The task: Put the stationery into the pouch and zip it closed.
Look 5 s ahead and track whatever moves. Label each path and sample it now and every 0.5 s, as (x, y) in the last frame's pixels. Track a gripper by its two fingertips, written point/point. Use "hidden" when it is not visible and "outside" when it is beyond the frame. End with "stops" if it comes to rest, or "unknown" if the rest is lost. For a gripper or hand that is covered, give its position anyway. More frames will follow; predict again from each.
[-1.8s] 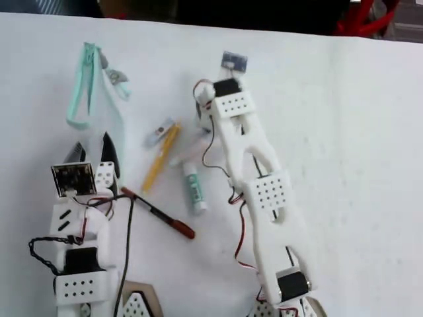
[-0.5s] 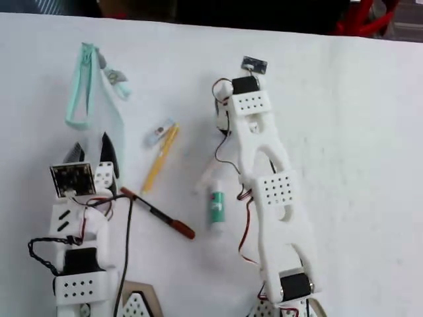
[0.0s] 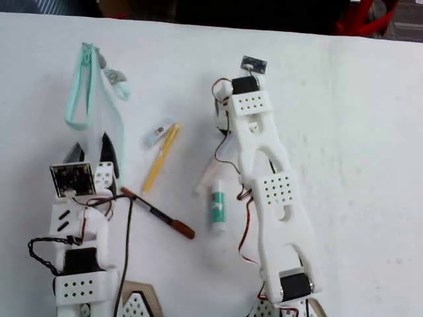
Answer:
clear pouch with mint zipper: (97, 111) (97, 111) (97, 111) (98, 111) (98, 111) (98, 111) (98, 111) (118, 113) (138, 116) (150, 117) (150, 117)
pastel pen: (214, 166) (211, 163) (216, 141) (224, 146) (230, 135) (236, 121) (241, 106) (219, 107) (197, 107) (171, 115) (157, 122)
left gripper: (78, 142)/(105, 131) (78, 142)/(105, 131) (78, 142)/(105, 131) (79, 143)/(106, 133) (79, 143)/(106, 133) (79, 143)/(106, 133) (79, 143)/(106, 133) (98, 141)/(123, 139) (116, 140)/(140, 145) (127, 139)/(151, 149) (127, 139)/(151, 149)
right gripper: (224, 135)/(238, 142) (220, 131)/(233, 136) (221, 114)/(235, 118) (229, 109)/(244, 112) (239, 104)/(255, 107) (250, 98)/(268, 102) (260, 93)/(280, 96) (235, 95)/(252, 94) (209, 98)/(223, 92) (177, 106)/(189, 98) (157, 115)/(169, 107)

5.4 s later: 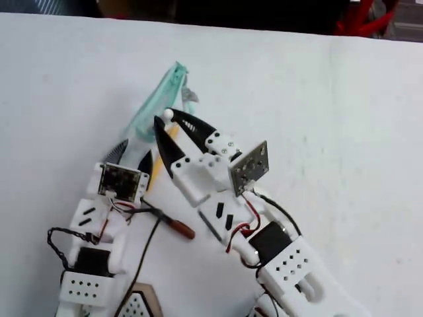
clear pouch with mint zipper: (150, 117) (150, 117) (133, 112) (110, 106) (110, 106) (109, 106) (107, 106) stops
pastel pen: (157, 123) (148, 130) (129, 130) (109, 126) (109, 126) (109, 126) (107, 126) stops
left gripper: (128, 139)/(151, 149) (128, 139)/(151, 149) (111, 140)/(135, 143) (90, 142)/(114, 134) (90, 142)/(114, 134) (90, 142)/(114, 134) (87, 142)/(112, 134) (83, 143)/(108, 135) stops
right gripper: (155, 116)/(167, 108) (159, 118)/(166, 113) (177, 111)/(182, 107) (201, 100)/(206, 98) (202, 104)/(207, 103) (209, 127)/(215, 126) (212, 152)/(222, 152) (208, 173)/(223, 173) (209, 182)/(227, 182) (211, 182)/(229, 182) (213, 181)/(230, 181)

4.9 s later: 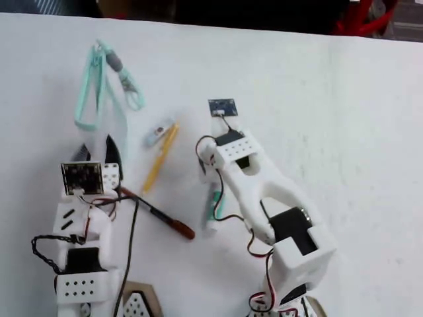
clear pouch with mint zipper: (104, 106) (104, 106) (104, 106) (104, 106) (104, 106) (104, 106) (95, 110) (94, 111) (100, 106) stops
green and white glue stick: (217, 205) (217, 205) (215, 208) (213, 210) (215, 208) (217, 206) (228, 190) (233, 178) (230, 169) (229, 166) (226, 166)
left gripper: (84, 143)/(108, 135) (84, 143)/(108, 135) (84, 143)/(108, 135) (84, 143)/(108, 135) (84, 143)/(108, 135) (84, 143)/(108, 135) (75, 145)/(100, 134) (74, 145)/(103, 134) (84, 148)/(113, 140) stops
right gripper: (213, 182)/(230, 183) (213, 174)/(231, 175) (205, 188)/(236, 185) (200, 200)/(239, 193) (202, 197)/(234, 196) (207, 195)/(230, 198) (221, 178)/(242, 182) (226, 167)/(247, 170) (226, 154)/(246, 157) (226, 148)/(246, 151) (223, 147)/(243, 150)

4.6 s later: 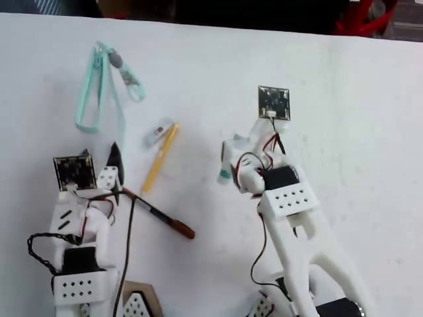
clear pouch with mint zipper: (102, 105) (101, 105) (102, 104) (103, 103) (102, 107) (102, 112) (102, 113) (102, 112) (102, 112) (103, 112) (105, 114)
green and white glue stick: (229, 165) (225, 166) (223, 166) (222, 165) (222, 164) (221, 163) (223, 161) (231, 152) (230, 152) (224, 156) (224, 156)
left gripper: (86, 149)/(115, 141) (86, 145)/(114, 139) (86, 142)/(114, 137) (88, 141)/(115, 136) (88, 148)/(117, 141) (88, 157)/(118, 150) (87, 159)/(119, 151) (87, 158)/(119, 150) (87, 158)/(119, 150) (88, 159)/(120, 151) (90, 161)/(121, 154)
right gripper: (226, 147)/(247, 151) (222, 147)/(242, 150) (220, 147)/(239, 148) (219, 145)/(239, 147) (219, 144)/(239, 145) (219, 143)/(240, 144) (219, 142)/(241, 143) (227, 137)/(250, 139) (225, 139)/(249, 140) (218, 145)/(243, 143) (218, 144)/(243, 144)

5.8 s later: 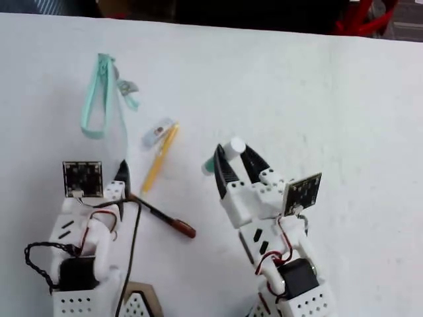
clear pouch with mint zipper: (108, 116) (115, 112) (123, 112) (125, 113) (128, 115) (126, 116) (119, 117) (103, 116) (95, 115) (92, 113) (92, 113)
pastel pen: (109, 134) (115, 131) (123, 131) (124, 131) (126, 133) (125, 134) (121, 135) (109, 134) (101, 132) stops
green and white glue stick: (223, 156) (208, 113) (153, 60) (133, 86) (128, 105) (121, 131) (122, 149) (114, 150) (107, 151) stops
left gripper: (93, 165)/(124, 159) (100, 160)/(130, 157) (107, 159)/(136, 157) (108, 158)/(136, 157) (109, 159)/(137, 158) (107, 160)/(137, 158) (98, 161)/(128, 157) (83, 162)/(109, 155) (76, 161)/(101, 153) stops
right gripper: (219, 144)/(244, 144) (203, 98)/(234, 100) (144, 42)/(176, 42) (121, 73)/(150, 69) (113, 96)/(141, 88) (106, 107)/(139, 93) (144, 81)/(180, 65) (180, 85)/(210, 74) (173, 110)/(199, 103) (157, 122)/(182, 120) (147, 130)/(170, 126)

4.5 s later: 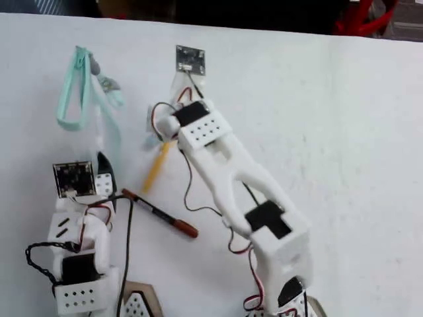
light blue eraser: (160, 132) hidden hidden (175, 140) (175, 141) (175, 142) (176, 142) (178, 142) (173, 128) (170, 111) (171, 100)
yellow pen: (161, 158) (161, 158) (161, 158) (171, 162) (171, 162) (171, 163) stops
left gripper: (75, 160)/(100, 151) (75, 160)/(100, 151) (75, 160)/(100, 151) (75, 160)/(100, 151) (75, 160)/(100, 151) (75, 160)/(100, 151) (75, 160)/(100, 151) (75, 160)/(100, 151) (75, 160)/(100, 151) (77, 161)/(104, 153) (79, 162)/(109, 155)
right gripper: (157, 122)/(182, 120) (147, 130)/(170, 126) (147, 133)/(169, 131) (167, 132)/(188, 129) (167, 125)/(188, 125) (169, 132)/(190, 132) (169, 136)/(189, 138) (172, 135)/(188, 138) (169, 118)/(183, 121) (165, 100)/(181, 103) (165, 89)/(182, 92)

